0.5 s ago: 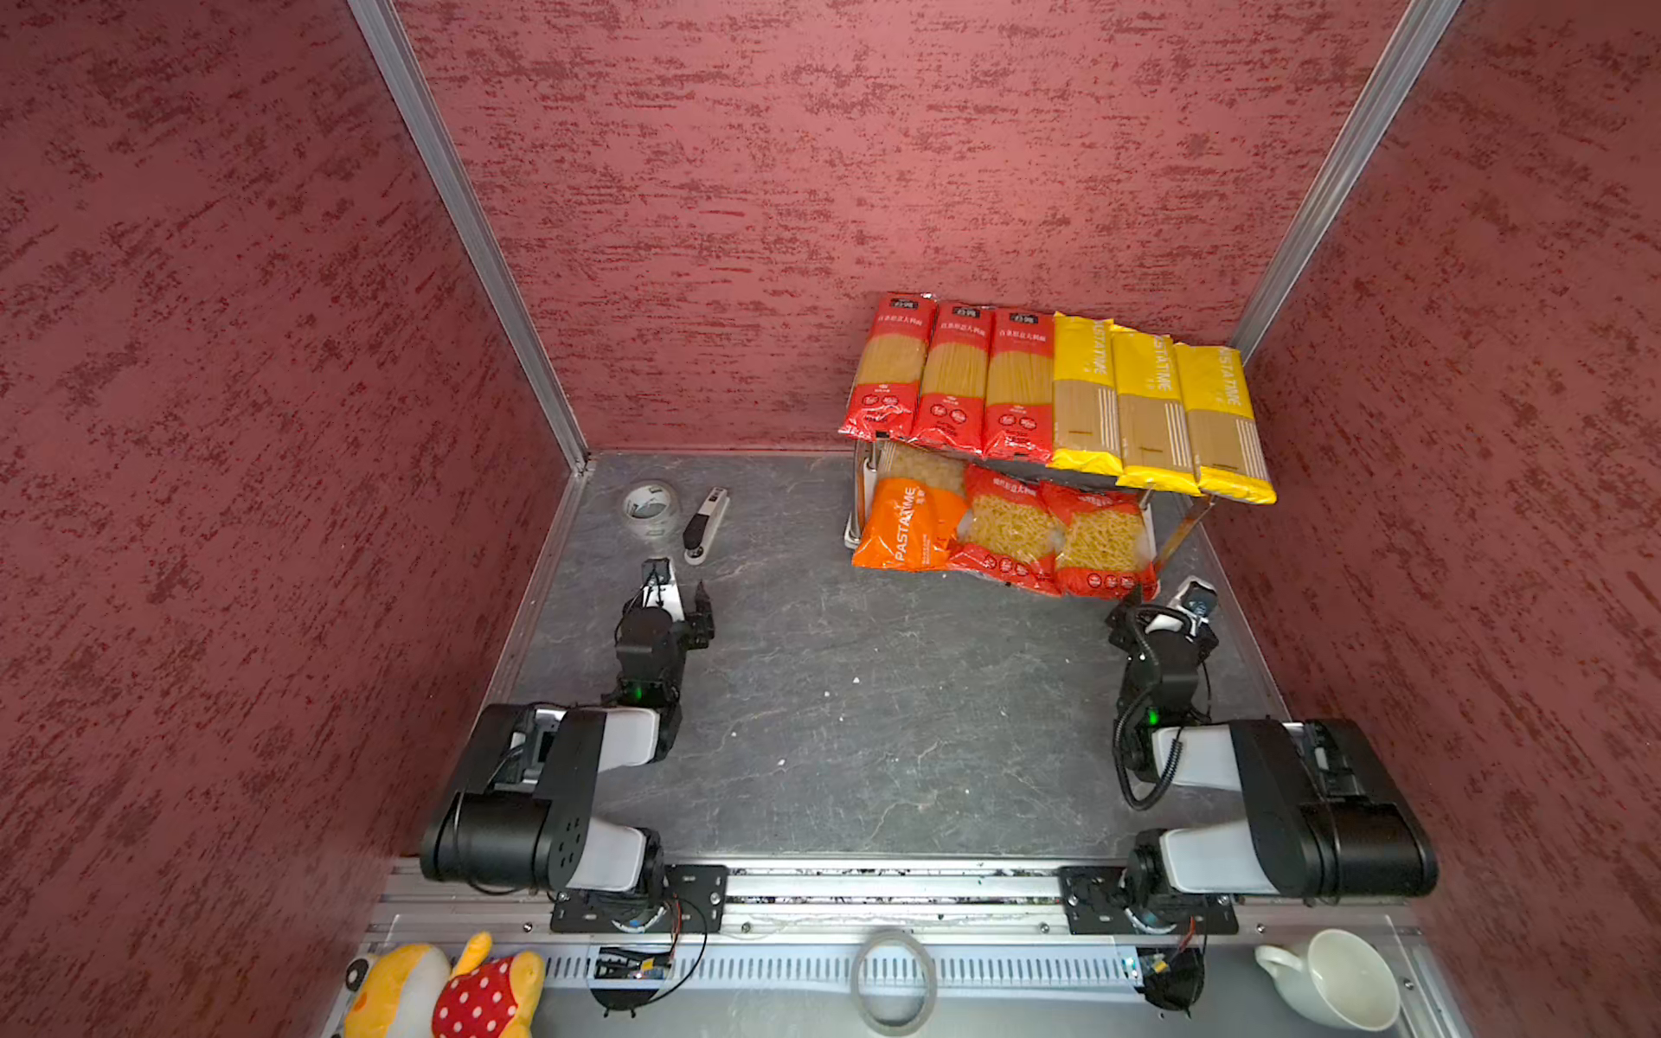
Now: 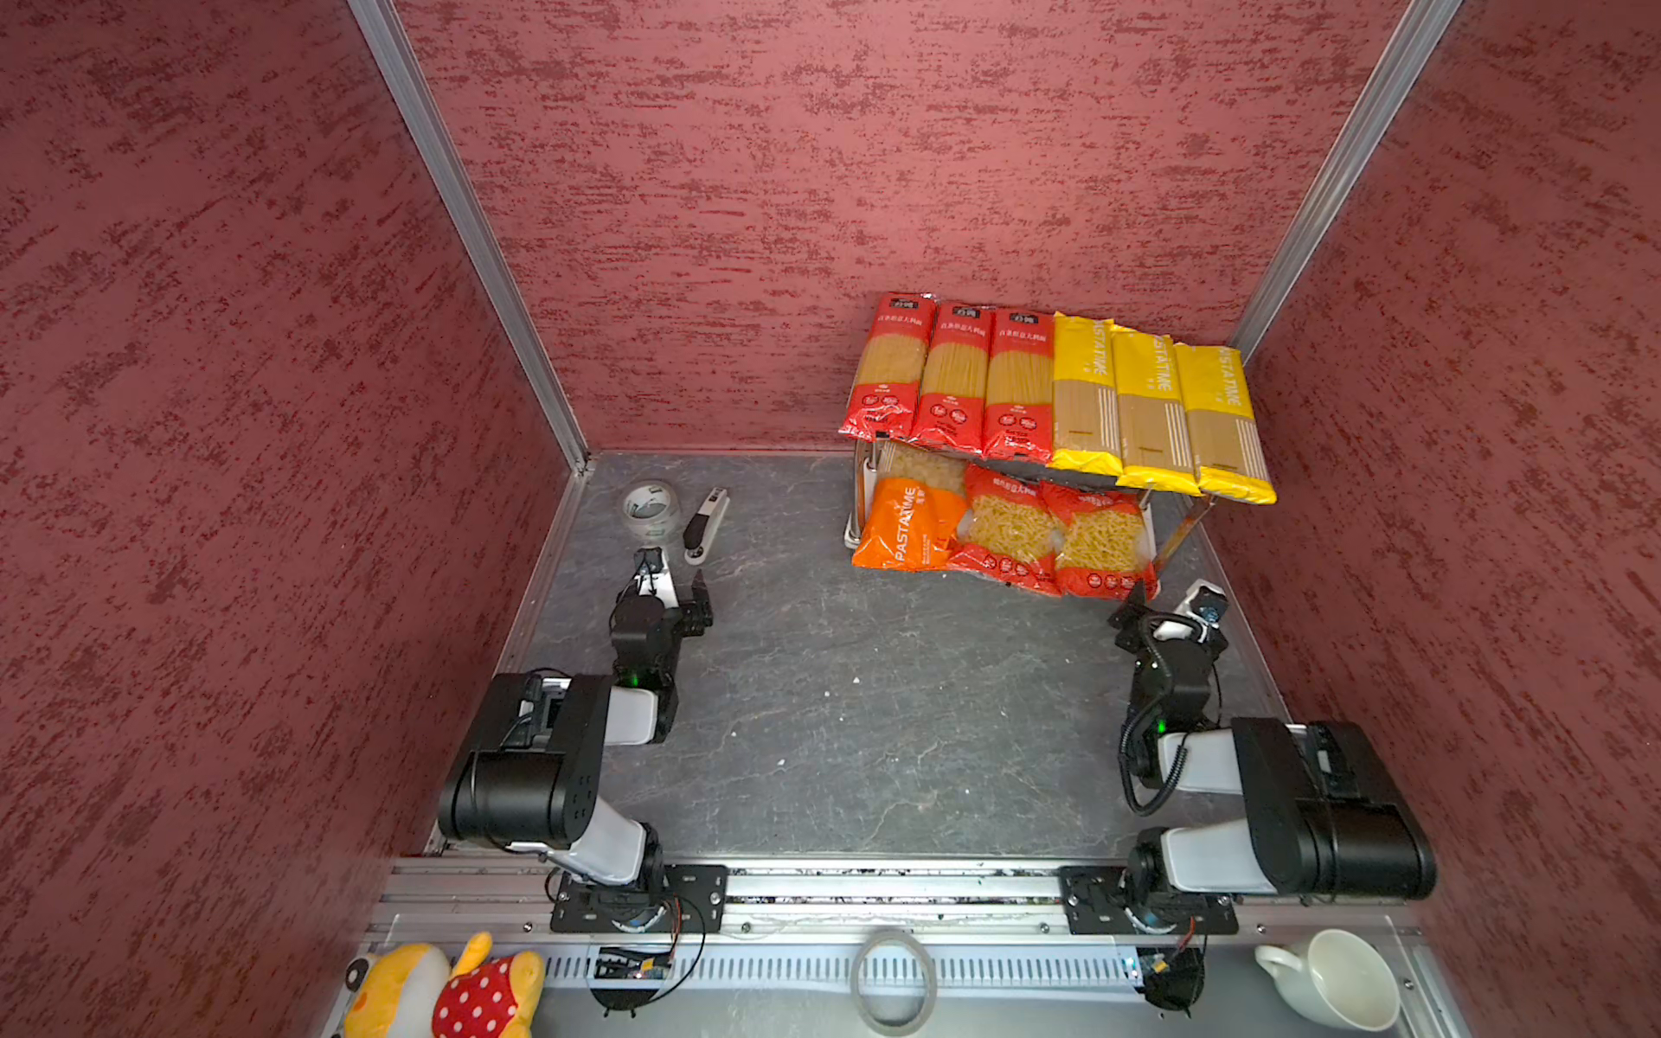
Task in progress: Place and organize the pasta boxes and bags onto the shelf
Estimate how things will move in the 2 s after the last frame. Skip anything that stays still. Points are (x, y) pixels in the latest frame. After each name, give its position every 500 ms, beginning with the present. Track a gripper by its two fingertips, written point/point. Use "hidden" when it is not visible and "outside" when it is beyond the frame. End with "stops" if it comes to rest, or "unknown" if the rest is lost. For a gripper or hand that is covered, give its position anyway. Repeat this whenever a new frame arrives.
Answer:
robot's right gripper: (1141, 582)/(1200, 611) (1110, 584)/(1171, 603) stops

